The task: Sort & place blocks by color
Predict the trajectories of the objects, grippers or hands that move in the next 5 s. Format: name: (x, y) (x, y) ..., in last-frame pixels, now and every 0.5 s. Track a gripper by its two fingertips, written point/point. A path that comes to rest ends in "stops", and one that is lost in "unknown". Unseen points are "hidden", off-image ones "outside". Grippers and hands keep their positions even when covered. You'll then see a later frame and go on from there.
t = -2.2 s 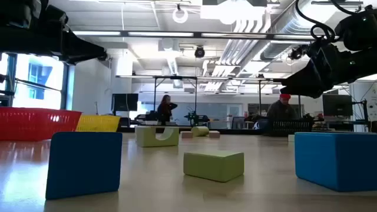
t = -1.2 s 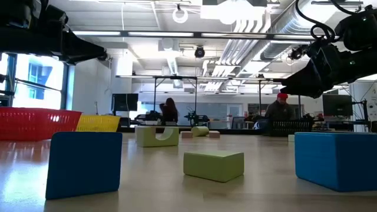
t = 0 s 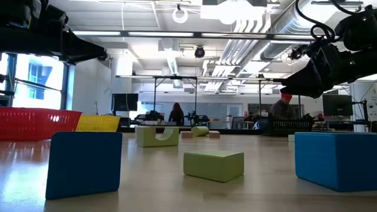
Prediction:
robot's right gripper: (281, 85)/(280, 92) (281, 85)/(280, 92) (281, 85)/(280, 92) (281, 85)/(280, 92) (281, 85)/(280, 92) (281, 85)/(280, 92) (281, 85)/(280, 92) (281, 82)/(280, 92) (278, 72)/(278, 85) (276, 67)/(279, 73) (268, 83)/(271, 87)

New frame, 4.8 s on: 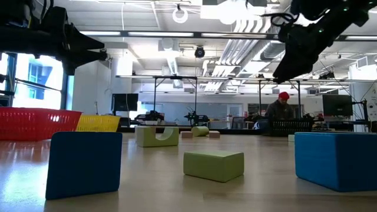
flat green block: (301, 138) (301, 138) (301, 138) (298, 137) (292, 132) (285, 128) (280, 116) (276, 100) hidden hidden hidden
robot's left gripper: (104, 55)/(104, 47) (104, 55)/(104, 47) (104, 56)/(104, 48) (104, 56)/(104, 48) (104, 56)/(104, 47) (104, 54)/(104, 46) (103, 41)/(101, 31) (104, 37)/(103, 27) (113, 45)/(111, 34) (106, 49)/(100, 34) (77, 57)/(66, 35)
robot's right gripper: (273, 78)/(276, 84) (280, 93)/(277, 95) (300, 114)/(291, 113) (307, 131)/(294, 128) (308, 144)/(297, 140) (293, 138)/(290, 137) (263, 105)/(263, 102) (269, 101)/(272, 98) (274, 115)/(277, 113) (274, 120)/(278, 117) (273, 117)/(279, 112)

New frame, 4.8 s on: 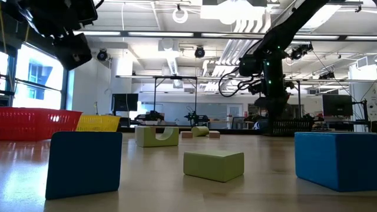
robot's left gripper: (92, 56)/(84, 37) (46, 56)/(31, 27) outside (45, 34)/(22, 10) outside outside outside outside outside outside outside
robot's right gripper: (275, 119)/(280, 114) (264, 110)/(271, 106) (242, 90)/(249, 87) (232, 84)/(238, 84) (227, 82)/(233, 81) (227, 82)/(233, 82) (227, 82)/(233, 82) (226, 82)/(233, 82) (226, 82)/(233, 82) (226, 82)/(233, 82) (221, 80)/(227, 81)

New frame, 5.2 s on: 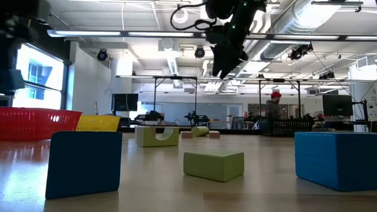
blue block: (10, 80) (45, 85) (44, 96) (46, 100) hidden hidden hidden hidden hidden hidden hidden
pink block: (145, 133) (145, 133) (145, 133) (145, 133) (145, 133) (145, 133) (145, 133) (145, 133) (141, 126) (135, 100) (144, 95)
robot's left gripper: (19, 90)/(11, 92) (46, 90)/(46, 93) (44, 100)/(44, 102) (44, 105)/(44, 106) (46, 106)/(46, 106) (55, 100)/(57, 99) (70, 89)/(71, 86) (72, 90)/(73, 87) (75, 89)/(75, 88) (97, 86)/(99, 86) (122, 82)/(129, 79)
robot's right gripper: (214, 76)/(220, 78) (196, 71)/(202, 74) (186, 89)/(189, 92) (168, 86)/(165, 88) (160, 107)/(154, 106) (148, 115)/(142, 113) (147, 126)/(142, 123) (146, 134)/(142, 132) (145, 132)/(143, 131) (137, 99)/(138, 99) (144, 94)/(146, 92)

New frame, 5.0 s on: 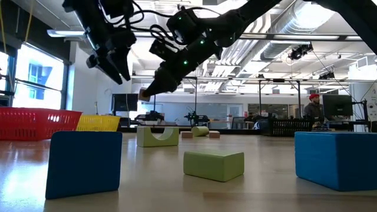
pink block: (144, 95) (146, 85) (143, 78) (140, 71) (138, 66) (135, 70) (127, 76) (117, 83) (111, 96) (105, 109) hidden
robot's left gripper: (122, 82)/(129, 79) (133, 78)/(140, 72) (134, 76)/(141, 67) (138, 71)/(144, 61) (140, 68)/(142, 63) (139, 70)/(141, 65) (125, 78)/(129, 77) (114, 79)/(118, 79) (107, 87)/(112, 88) (103, 109)/(107, 110) (100, 112)/(106, 113)
robot's right gripper: (144, 94)/(146, 92) (145, 86)/(147, 82) (140, 75)/(143, 71) (137, 64)/(140, 61) (138, 65)/(141, 61) (137, 70)/(144, 63) (152, 87)/(156, 77) (165, 94)/(168, 85) (170, 87)/(172, 83) (194, 101)/(190, 99) (196, 117)/(189, 114)

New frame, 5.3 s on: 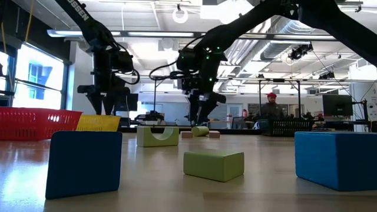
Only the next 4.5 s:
green cylinder block: (200, 131) (199, 131) (199, 129) (207, 119) (229, 105) (250, 94) (265, 91) (272, 97) (278, 105) (283, 114)
robot's left gripper: (100, 112)/(107, 113) (106, 102)/(113, 102) (108, 95)/(115, 94) (108, 95)/(115, 94) (109, 95)/(115, 94) (109, 95)/(115, 94) (109, 95)/(115, 94) (108, 95)/(115, 94) (116, 94)/(122, 94) (134, 91)/(138, 90)
robot's right gripper: (199, 124)/(192, 121) (201, 132)/(194, 128) (199, 134)/(197, 133) (206, 118)/(205, 117) (231, 101)/(230, 101) (250, 96)/(250, 96) (262, 93)/(263, 93) (277, 93)/(278, 92) (278, 110)/(281, 109) (279, 116)/(284, 115)

